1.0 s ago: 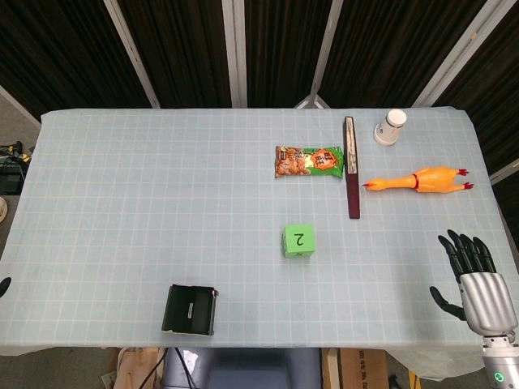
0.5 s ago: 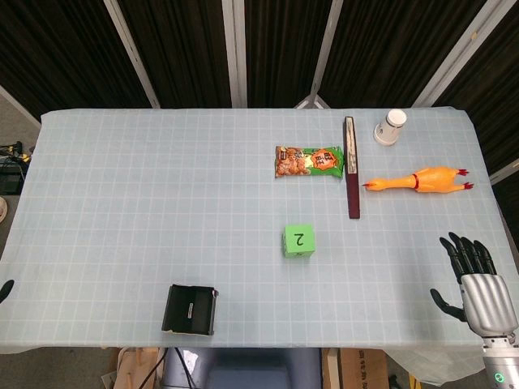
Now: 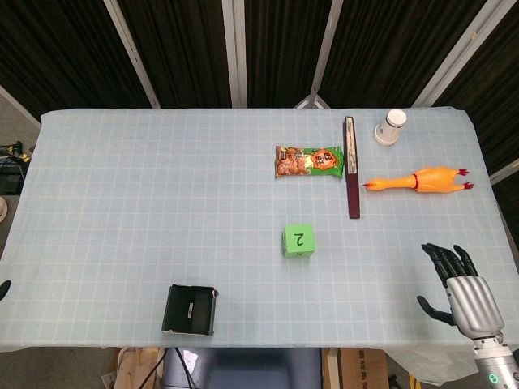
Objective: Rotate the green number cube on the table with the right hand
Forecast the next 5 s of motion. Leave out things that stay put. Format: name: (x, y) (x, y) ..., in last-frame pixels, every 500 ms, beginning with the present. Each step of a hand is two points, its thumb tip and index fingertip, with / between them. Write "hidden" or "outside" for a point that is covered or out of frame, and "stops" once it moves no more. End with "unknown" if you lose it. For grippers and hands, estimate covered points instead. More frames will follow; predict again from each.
green number cube: (298, 241) (298, 241) (298, 241) (298, 241) (298, 241) (298, 241) (294, 240) (286, 238) (284, 237) (278, 240) (272, 250)
right robot hand: (419, 297)/(423, 246) (387, 286)/(373, 257) (366, 265)/(351, 244) (350, 251)/(337, 233) (338, 244)/(326, 228) (326, 246)/(314, 230) (319, 241)/(307, 227) (307, 237)/(294, 223) (297, 233)/(285, 217) (281, 237)/(270, 223) (270, 254)/(258, 238)

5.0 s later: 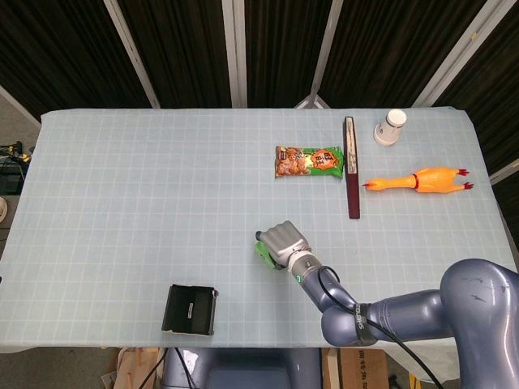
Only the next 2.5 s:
right robot hand: (270, 254)/(258, 238) (267, 263)/(255, 249) (272, 269)/(260, 256) (274, 275)/(261, 263) (280, 255)/(265, 233) (341, 218)/(334, 183)

